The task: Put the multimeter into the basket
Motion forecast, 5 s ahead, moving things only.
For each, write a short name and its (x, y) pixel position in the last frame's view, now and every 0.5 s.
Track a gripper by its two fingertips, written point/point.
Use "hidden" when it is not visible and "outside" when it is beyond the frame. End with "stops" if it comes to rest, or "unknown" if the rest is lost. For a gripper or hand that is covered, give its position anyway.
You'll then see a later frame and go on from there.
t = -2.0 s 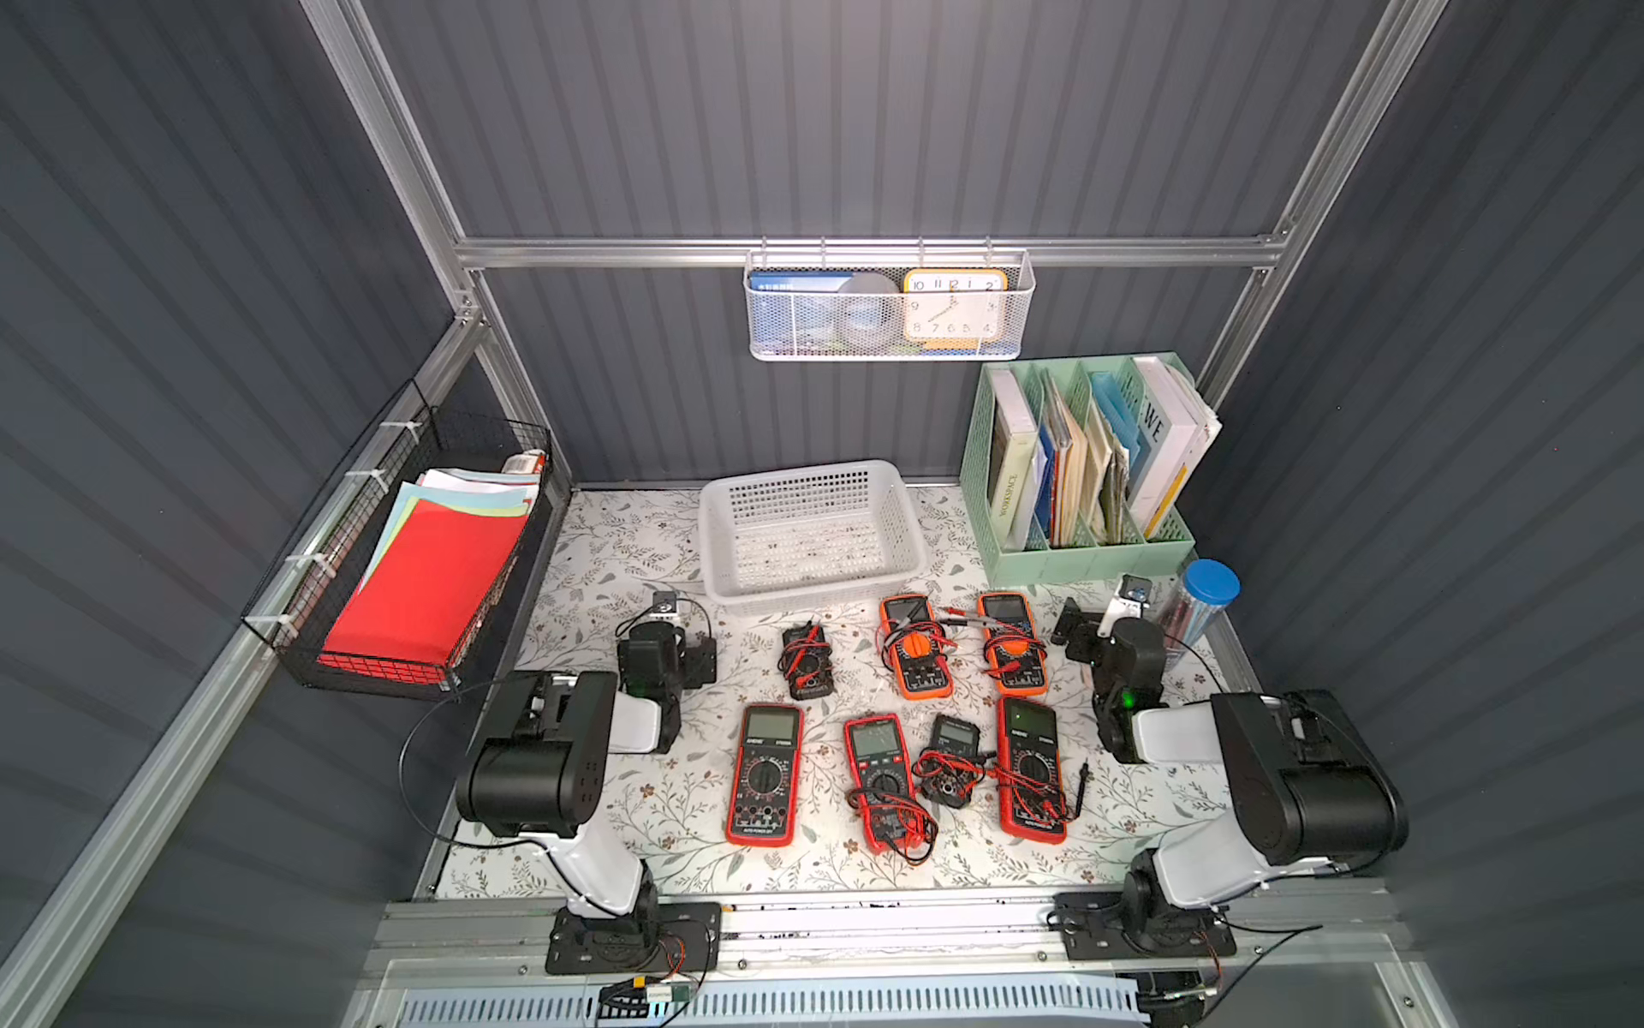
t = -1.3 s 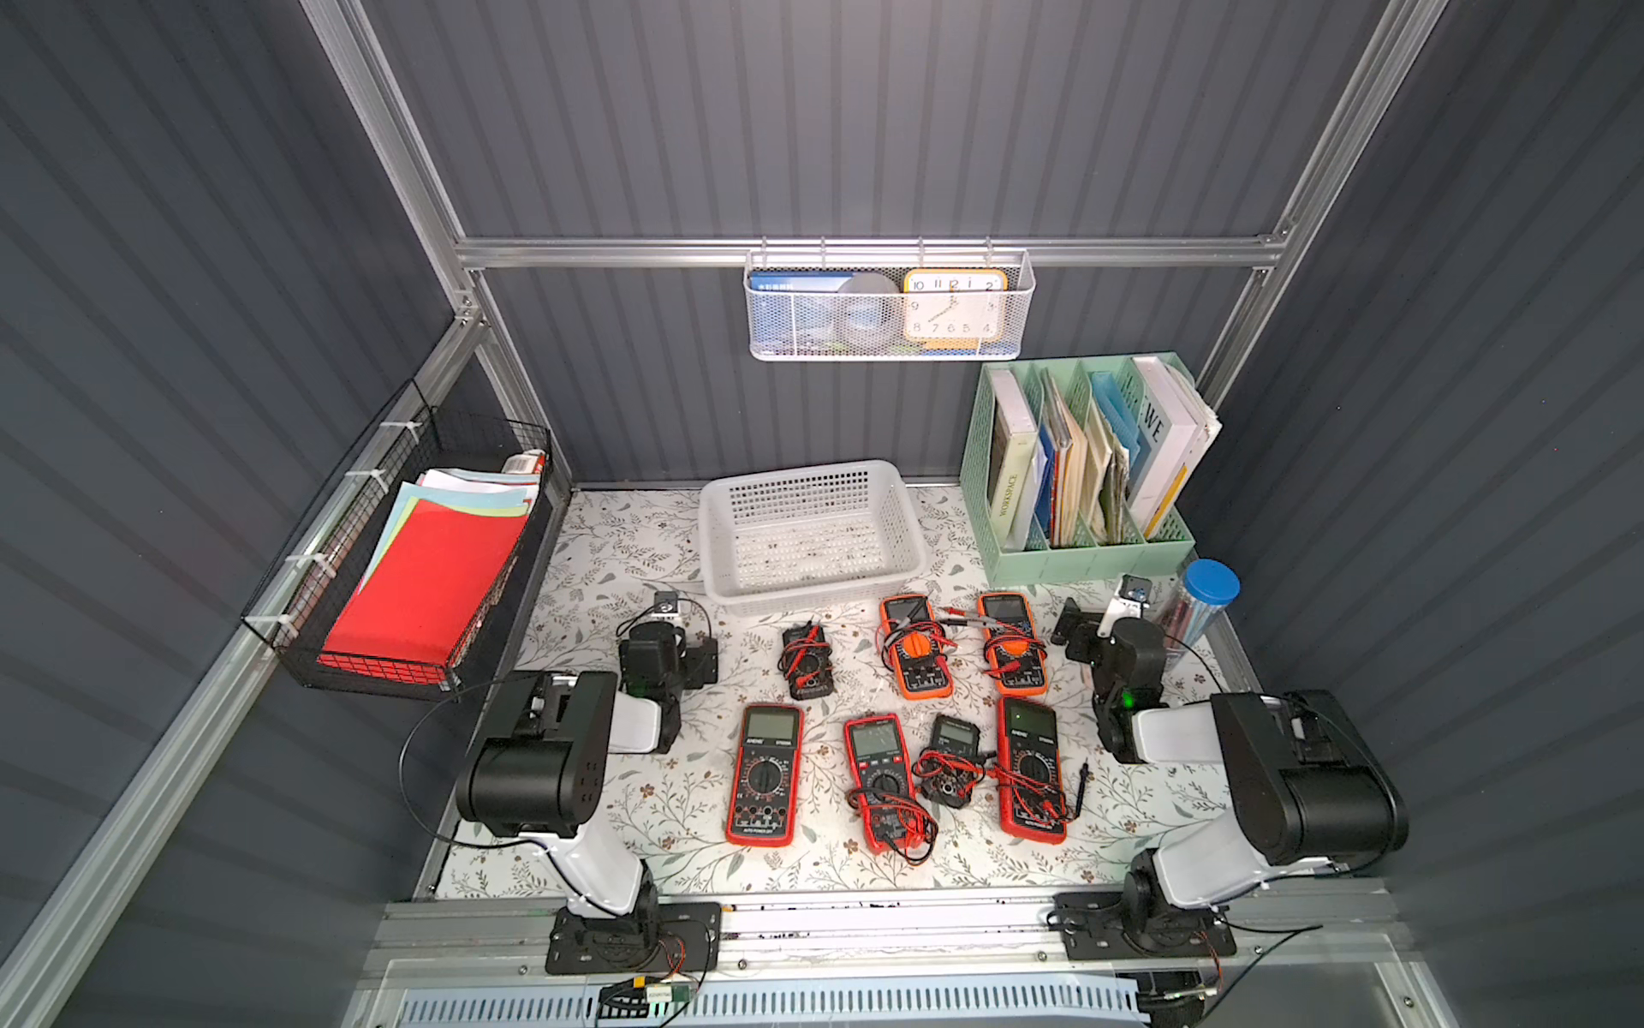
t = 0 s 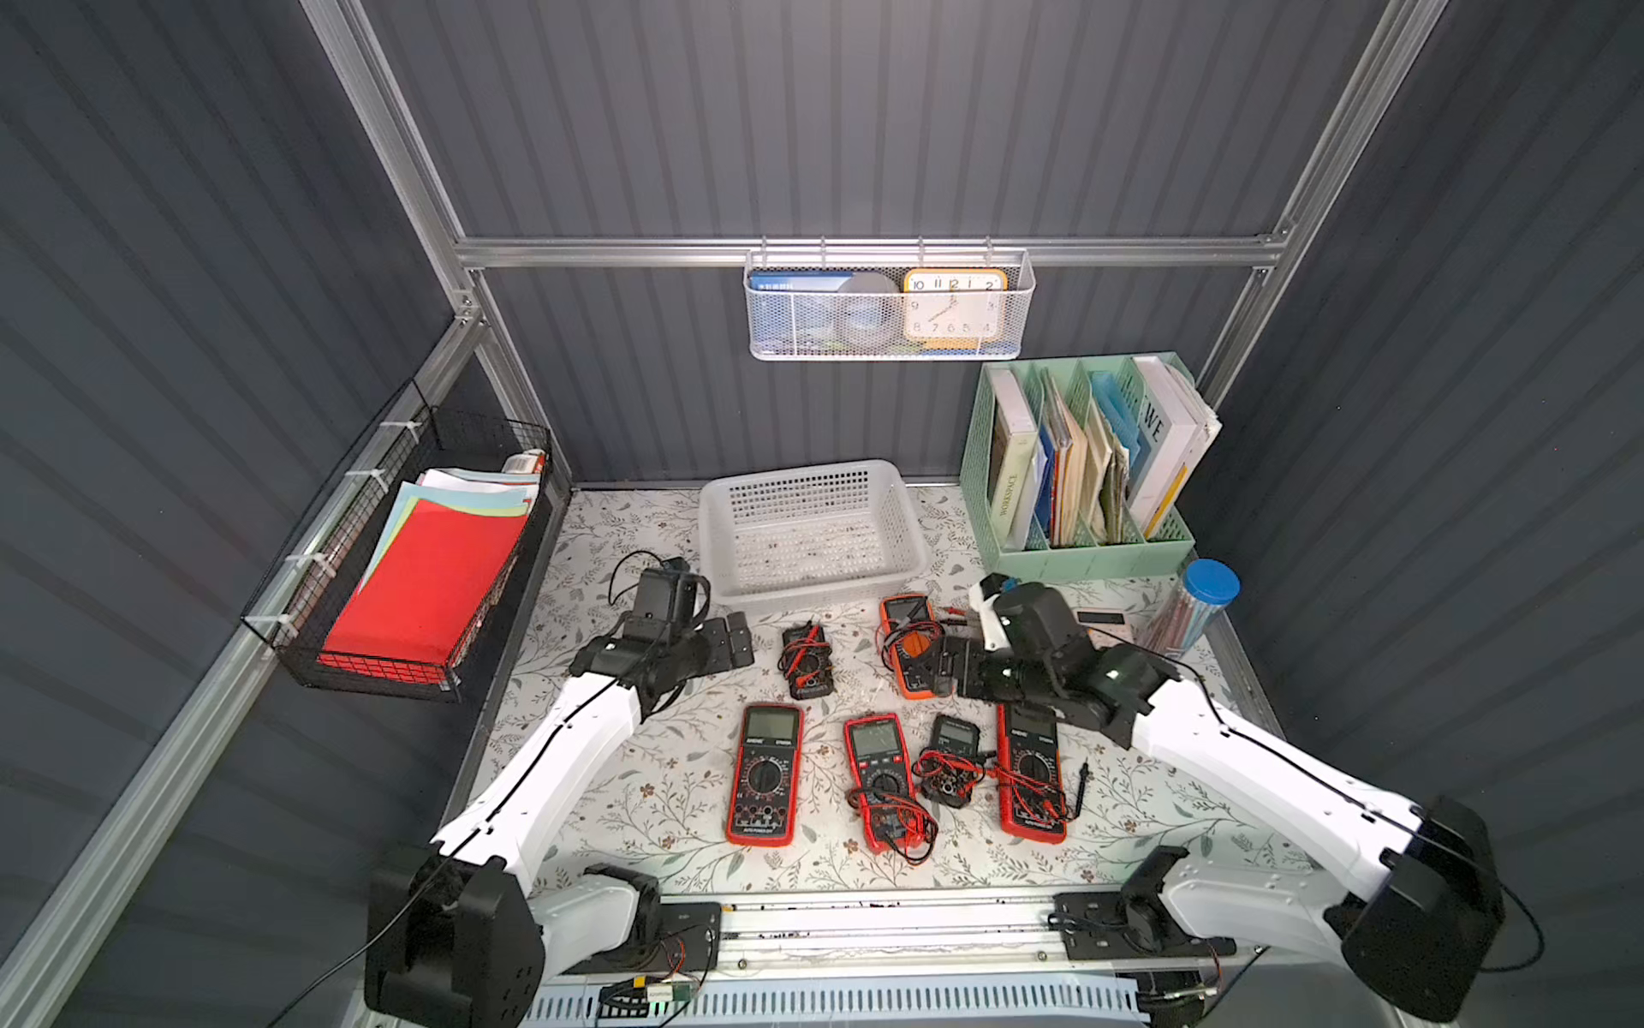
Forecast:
red multimeter with wrapped leads: (881, 781) (881, 781) (881, 781) (880, 781) (879, 781) (869, 757) (837, 643) (854, 566) (869, 518) (874, 528) (877, 536)
robot's left gripper: (684, 648)/(745, 634) (686, 686)/(746, 664) (682, 693)/(743, 669) (683, 695)/(743, 670) (685, 694)/(744, 669) (687, 694)/(746, 669) (665, 659)/(722, 626) (670, 646)/(725, 613) (680, 651)/(734, 620) stops
robot's right gripper: (916, 663)/(969, 668) (852, 755)/(913, 737) (856, 775)/(917, 755) (850, 786)/(910, 764) (852, 787)/(904, 767) (839, 761)/(893, 740) (807, 647)/(861, 636) (815, 518)/(865, 521) (846, 500)/(892, 504) (843, 511)/(887, 509) (850, 536)/(895, 528)

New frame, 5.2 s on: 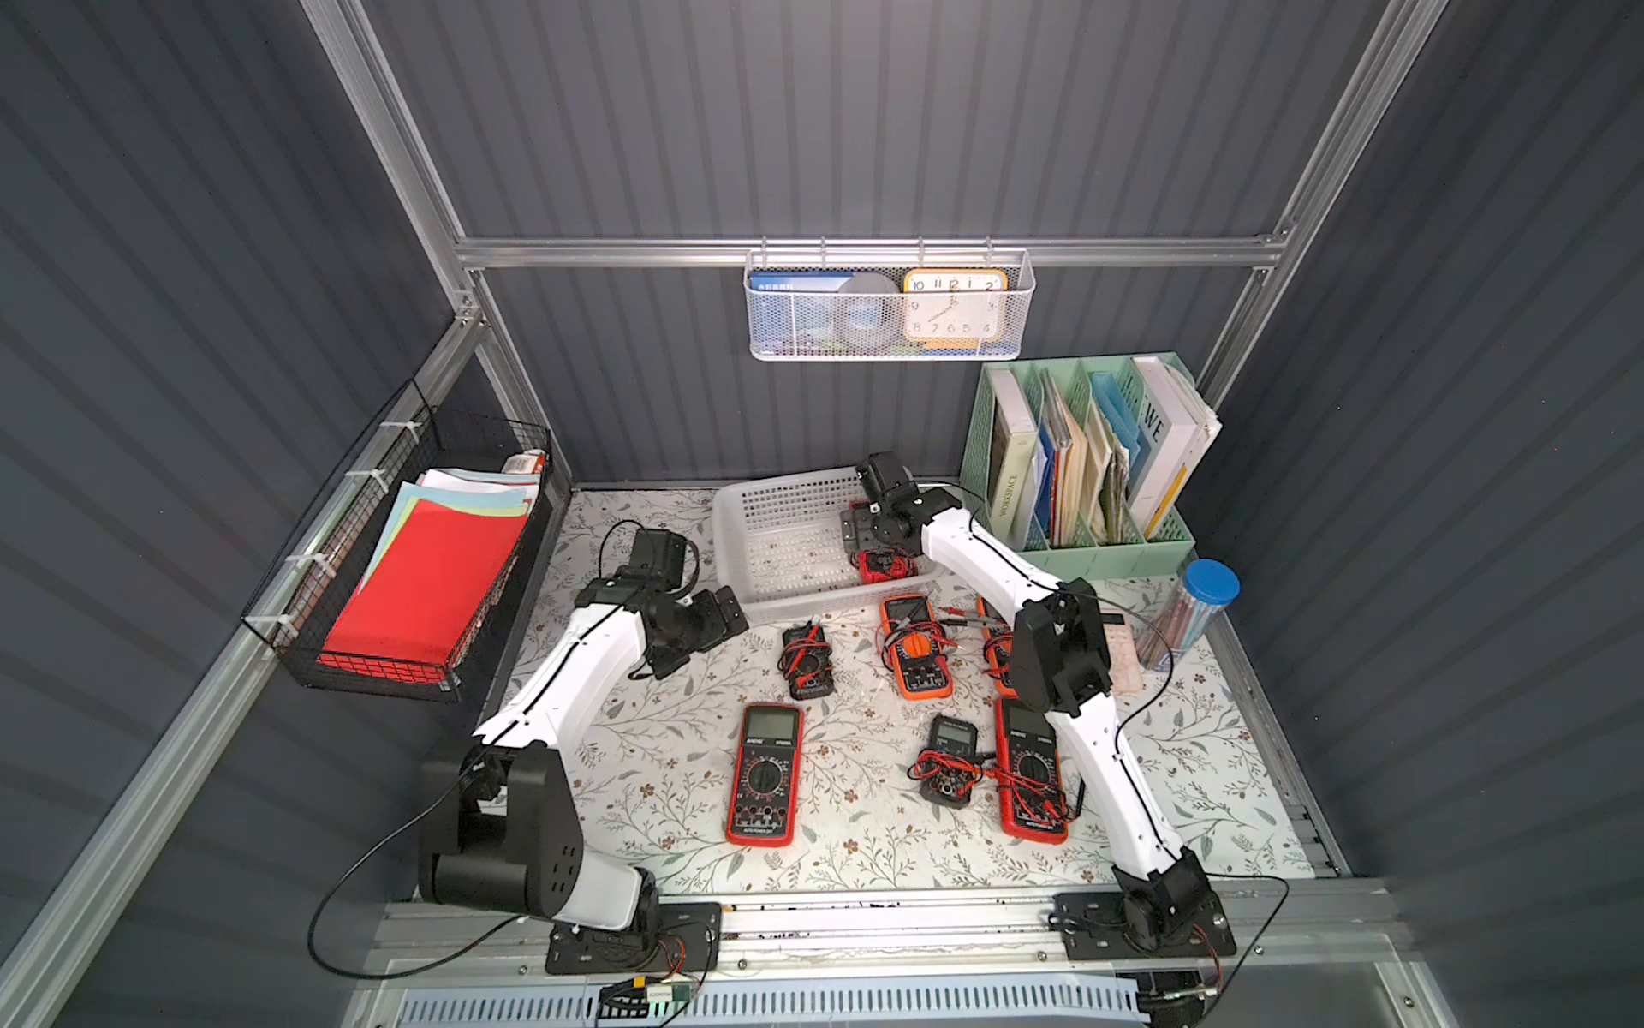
red multimeter without leads: (765, 774) (765, 774) (765, 774) (765, 774) (765, 774) (770, 774) (768, 774) (760, 774) (760, 774) (760, 774) (777, 731)
robot's left gripper: (690, 655)/(743, 623) (691, 653)/(745, 622) (712, 650)/(770, 626) (717, 708)/(782, 697) (719, 769)/(787, 767) (740, 776)/(806, 776) (731, 758)/(799, 756) (729, 774)/(796, 772) (731, 779)/(797, 776) (733, 780)/(796, 778) (735, 757)/(799, 753)
robot's right gripper: (849, 532)/(900, 524) (848, 497)/(903, 491) (870, 494)/(928, 496) (872, 601)/(930, 600) (874, 649)/(932, 649) stops

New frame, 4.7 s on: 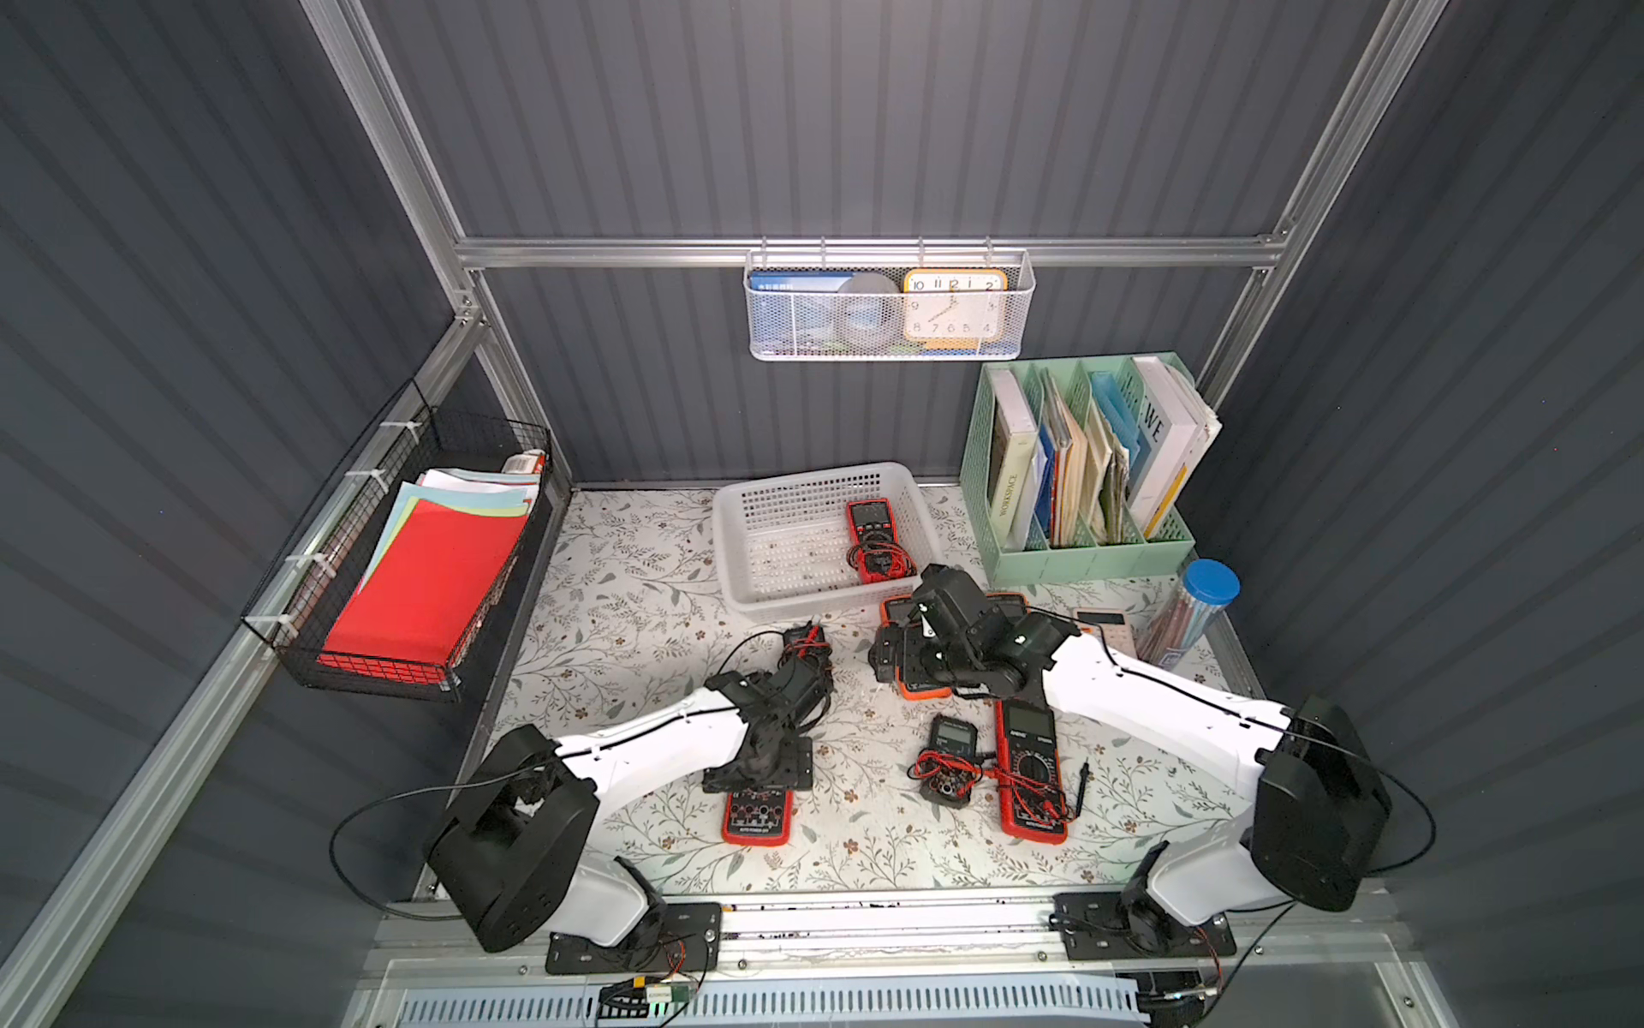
red multimeter without leads: (760, 774) (787, 702) (801, 603) (804, 547) (813, 544) stops
robot's left gripper: (733, 778)/(796, 776) (751, 720)/(816, 713) (774, 603)/(834, 593) (773, 541)/(829, 529) (794, 549)/(845, 536) (801, 566)/(849, 550) (805, 565)/(854, 547) (806, 561)/(856, 544) (808, 557)/(859, 544) (830, 528)/(889, 518) (822, 628)/(883, 626)
robot's right gripper: (870, 657)/(928, 658) (873, 654)/(931, 655) (882, 648)/(940, 650) (888, 650)/(946, 653) (911, 637)/(970, 644) (927, 634)/(986, 643) (927, 638)/(987, 648) (927, 638)/(986, 648) (928, 639)/(987, 648) (946, 658)/(1007, 669) (965, 661)/(1024, 678)

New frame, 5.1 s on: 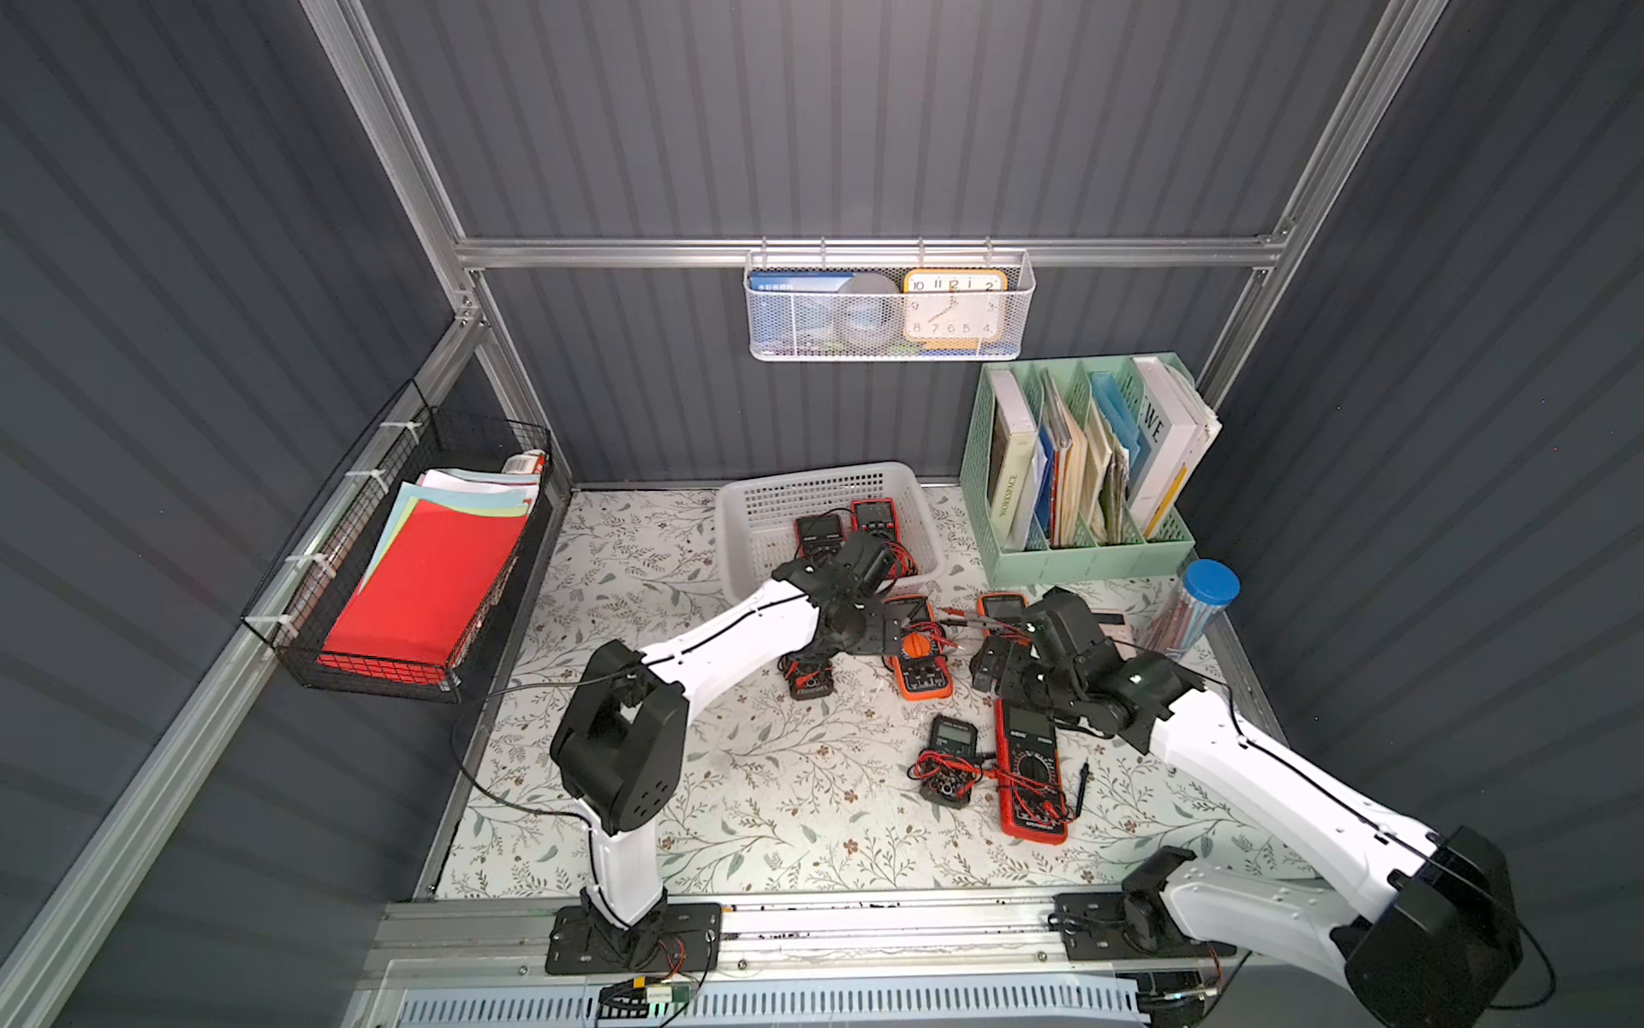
orange multimeter: (915, 645) (915, 645) (915, 645) (915, 645) (915, 645) (924, 655) (932, 660) (868, 602) (807, 548) (783, 540) (772, 545)
robot's left gripper: (828, 638)/(890, 637) (859, 648)/(921, 643) (784, 616)/(846, 600) (725, 628)/(785, 606) (723, 634)/(782, 611) (722, 638)/(782, 616) (722, 639)/(782, 615) (698, 621)/(748, 584) (661, 620)/(705, 576) stops
robot's right gripper: (972, 663)/(1032, 682) (990, 668)/(1047, 691) (922, 656)/(980, 665) (896, 663)/(954, 662) (892, 668)/(948, 663) (893, 670)/(941, 665) (904, 682)/(955, 676) (843, 627)/(893, 620) (778, 572)/(826, 568) (746, 541)/(791, 538) (751, 569)/(795, 565)

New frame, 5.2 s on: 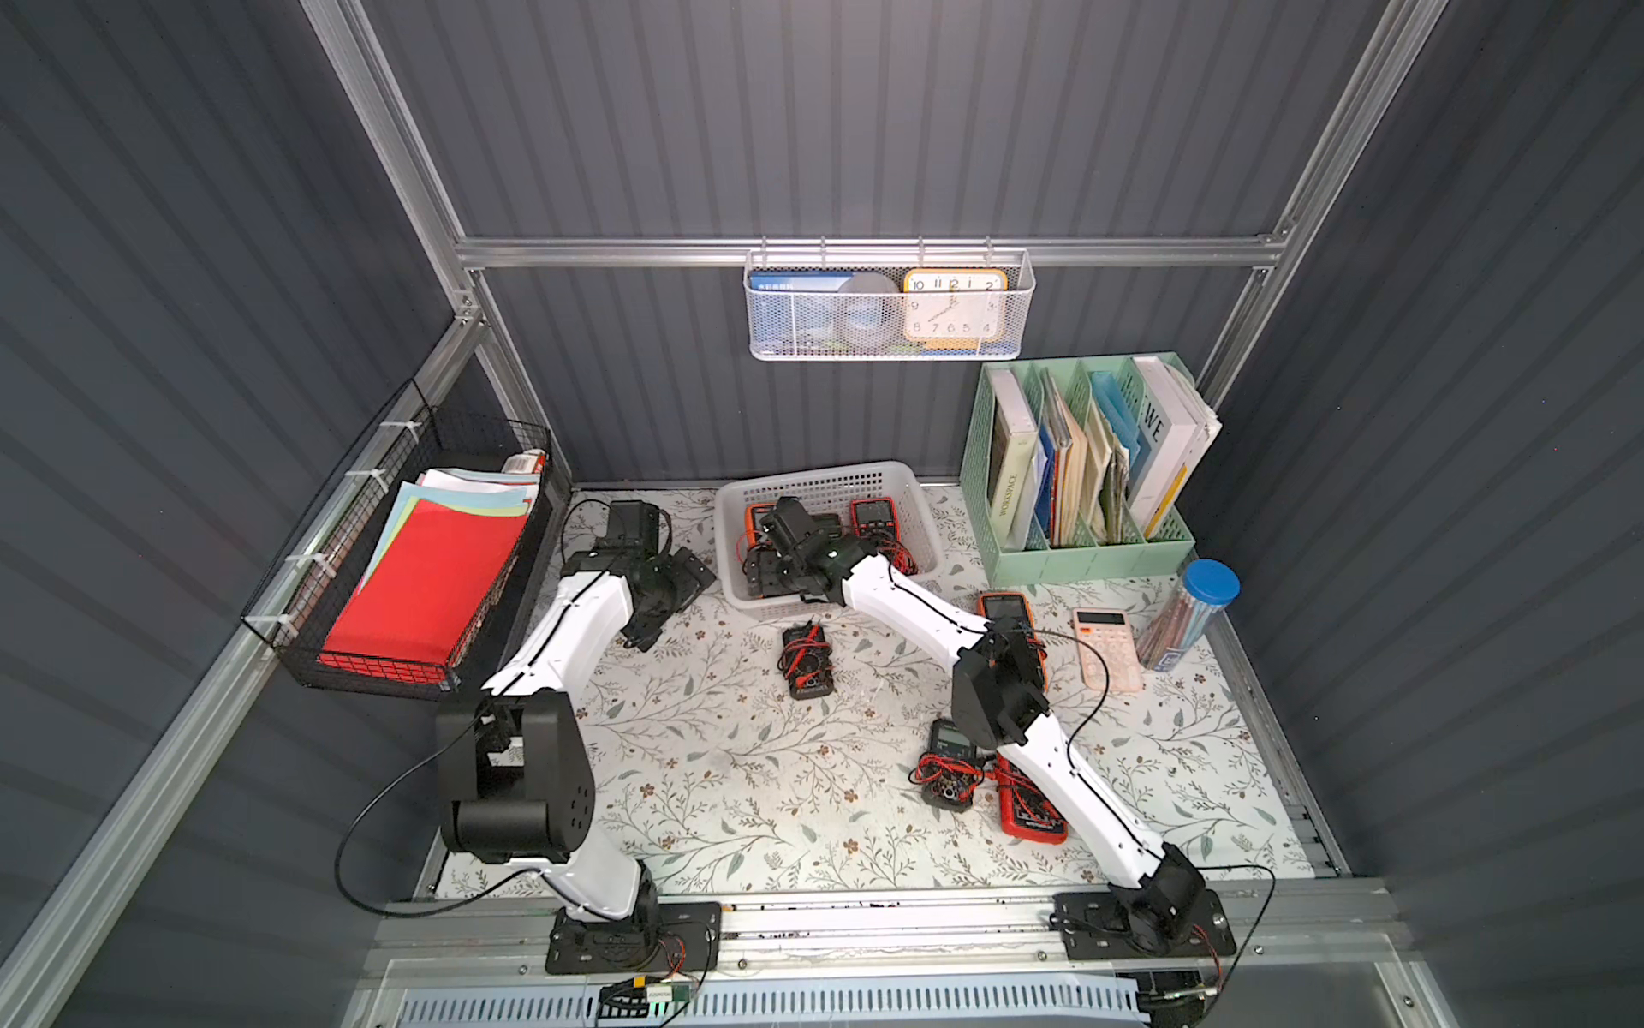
robot's left gripper: (661, 627)/(704, 582) (661, 626)/(704, 582) (660, 621)/(704, 576) (696, 586)/(748, 552) (768, 639)/(830, 624) (834, 686)/(897, 683) (838, 684)/(901, 682) (840, 688)/(903, 686) (840, 688)/(903, 686) (840, 688)/(903, 685) (845, 675)/(908, 670)
robot's right gripper: (748, 575)/(792, 571) (745, 574)/(796, 569) (741, 554)/(794, 549) (777, 499)/(835, 497) (920, 583)/(978, 594) (1002, 691)/(1066, 711) (1007, 732)/(1071, 754) (998, 741)/(1060, 762) (991, 741)/(1053, 761) (991, 741)/(1051, 760) (1004, 740)/(1064, 761)

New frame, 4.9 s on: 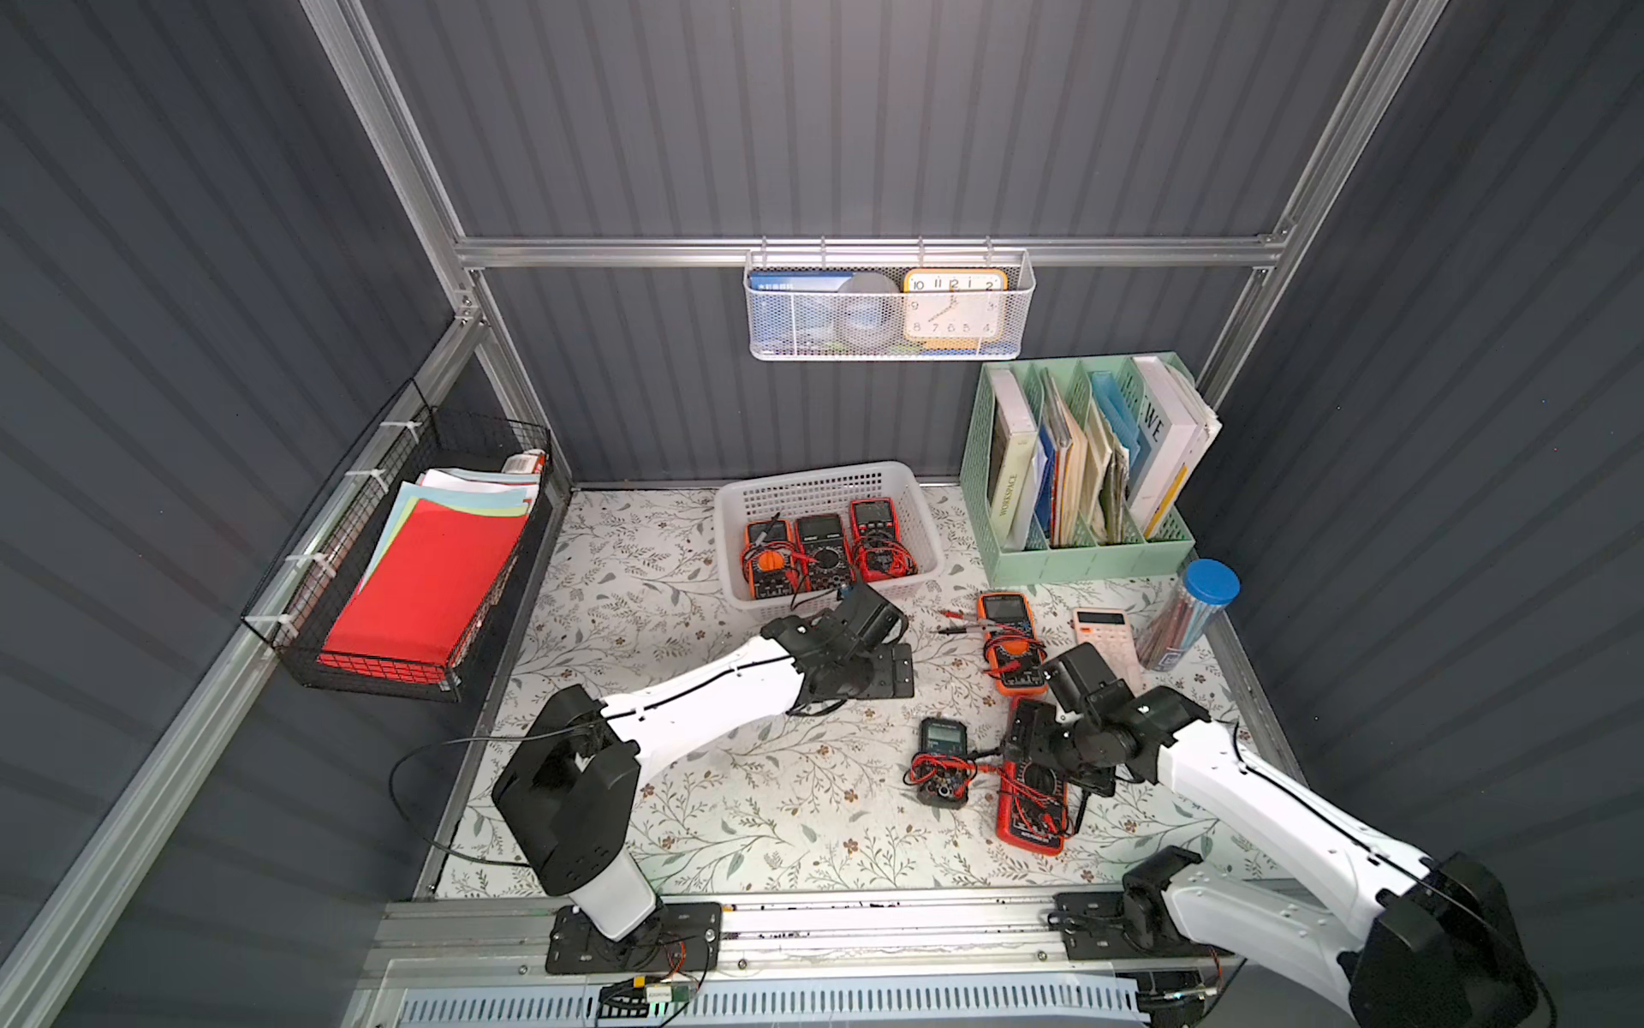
large red multimeter with leads: (1035, 776) (1005, 712) (943, 622) (890, 537) (877, 514) (880, 518) (883, 522) stops
robot's left gripper: (845, 678)/(907, 675) (815, 652)/(878, 641) (736, 611)/(795, 585) (700, 610)/(757, 579) (707, 619)/(763, 588) (711, 622)/(767, 591) stops
robot's right gripper: (1004, 747)/(1064, 767) (986, 692)/(1045, 711) (916, 600)/(971, 615) (859, 512)/(911, 527) (845, 491)/(898, 496) (853, 501)/(904, 497) (857, 515)/(907, 508) (855, 516)/(907, 509) (856, 510)/(908, 504) (863, 524)/(915, 518) (866, 500)/(919, 496)

